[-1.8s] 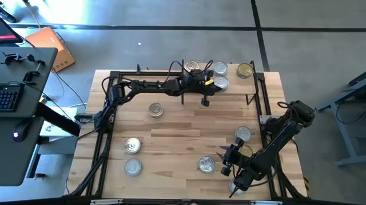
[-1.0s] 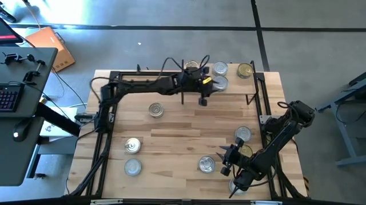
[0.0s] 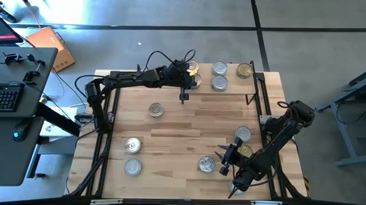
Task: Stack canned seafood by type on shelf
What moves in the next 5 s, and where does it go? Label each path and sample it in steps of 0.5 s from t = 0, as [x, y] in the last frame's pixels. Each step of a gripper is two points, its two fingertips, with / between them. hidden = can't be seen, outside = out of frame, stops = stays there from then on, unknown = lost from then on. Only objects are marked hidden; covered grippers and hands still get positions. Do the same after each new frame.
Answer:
gold can: [245, 152] [245, 152] [245, 152] [245, 152] hidden hidden [244, 151] [244, 149] [244, 148] [235, 143] [229, 134]
robot's left gripper: [196, 84]/[196, 84] [194, 84]/[194, 84] [196, 84]/[196, 84] [190, 86]/[190, 86] [185, 126]/[185, 126] [186, 145]/[186, 145] [189, 147]/[189, 147] stops
robot's right gripper: [215, 151]/[218, 146] [215, 151]/[218, 146] [215, 151]/[218, 145] [219, 142]/[222, 137] [235, 148]/[238, 143] [239, 167]/[241, 161] [237, 162]/[240, 155] [241, 155]/[241, 154] [241, 155]/[241, 155] [230, 152]/[230, 152] [227, 128]/[227, 128]

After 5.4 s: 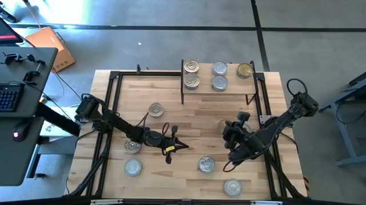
gold can: [226, 126] [226, 126] [225, 126] [223, 125] [221, 126] [219, 129] [217, 130] [213, 132] [205, 134] [201, 134] [200, 134]
robot's left gripper: [189, 147]/[189, 147] [189, 147]/[189, 147] [189, 147]/[189, 147] [189, 147]/[189, 147] [189, 147]/[189, 147] [189, 147]/[189, 147] [189, 146]/[189, 146] [195, 141]/[195, 141] [194, 138]/[194, 138] [192, 137]/[192, 137] [194, 135]/[194, 135]
robot's right gripper: [226, 122]/[226, 122] [225, 136]/[226, 130] [223, 134]/[224, 128] [223, 132]/[223, 132] [220, 131]/[220, 131] [220, 128]/[220, 128] [224, 135]/[224, 133] [215, 143]/[215, 137] [201, 142]/[201, 135] [209, 139]/[211, 126] [202, 141]/[202, 127]

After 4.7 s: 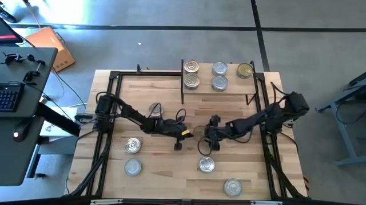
gold can: [200, 133] [200, 134] [199, 136] [199, 137] [197, 136] [196, 135] [196, 135] [196, 135] [197, 135] [200, 133] [207, 131]
robot's left gripper: [193, 136]/[193, 136] [194, 134]/[194, 134] [192, 135]/[192, 135] [190, 137]/[190, 137] [194, 141]/[192, 146] [195, 137]/[192, 144] [197, 137]/[194, 143] [195, 137]/[193, 141] stops
robot's right gripper: [204, 141]/[205, 127] [202, 141]/[203, 128] [201, 143]/[203, 132] [201, 144]/[204, 132] [201, 144]/[203, 132] [199, 143]/[202, 132] [197, 144]/[200, 133] [200, 146]/[203, 135] [206, 149]/[208, 136] [201, 142]/[202, 130] [199, 137]/[199, 133]

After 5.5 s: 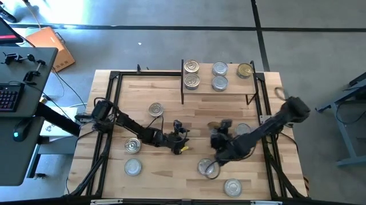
gold can: [214, 128] [230, 107] [243, 89] [247, 86] [246, 83] [246, 83] [245, 84] [245, 85] hidden hidden hidden
robot's right gripper: [214, 131]/[215, 127] [238, 101]/[241, 97] [240, 93]/[241, 88] [241, 94]/[243, 87] [240, 93]/[243, 85] [242, 92]/[245, 82] [239, 86]/[242, 81] [244, 84]/[245, 84] [248, 85]/[248, 85] [246, 82]/[246, 82] [215, 101]/[215, 100]

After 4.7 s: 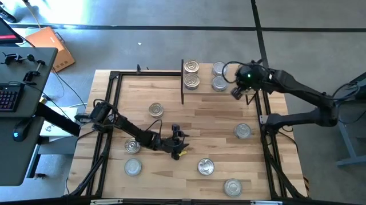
plain silver can: [233, 187] [233, 187] [233, 187] [232, 187] [227, 176] [214, 152] [209, 140] stops
robot's left gripper: [189, 136]/[189, 144] [189, 136]/[189, 144] [190, 136]/[189, 144] [190, 136]/[190, 144] [190, 136]/[190, 144] [191, 137]/[191, 145] [196, 147]/[195, 156] [198, 139]/[197, 148] [199, 135]/[198, 143] [202, 135]/[201, 143] [198, 128]/[198, 136]
robot's right gripper: [235, 82]/[235, 81] [210, 122]/[210, 122] [223, 167]/[223, 166] [232, 190]/[232, 189] [221, 175]/[221, 175] [211, 146]/[211, 146] [200, 132]/[200, 131] [215, 139]/[218, 131] [212, 145]/[213, 133] [211, 146]/[212, 135] [213, 157]/[214, 146]

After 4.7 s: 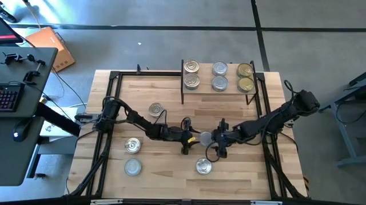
robot's left gripper: [200, 132]/[200, 140] [198, 128]/[198, 136] [198, 132]/[197, 140] [198, 133]/[197, 141] [199, 141]/[197, 148] [200, 138]/[197, 145] [202, 134]/[199, 140] stops
robot's right gripper: [212, 149]/[213, 138] [213, 160]/[213, 148] [210, 152]/[210, 141] [208, 145]/[208, 141] [207, 144]/[207, 144] [206, 142]/[206, 142] [203, 140]/[203, 140] [202, 137]/[202, 137] [202, 138]/[202, 138] [203, 143]/[203, 141] [206, 145]/[205, 136]

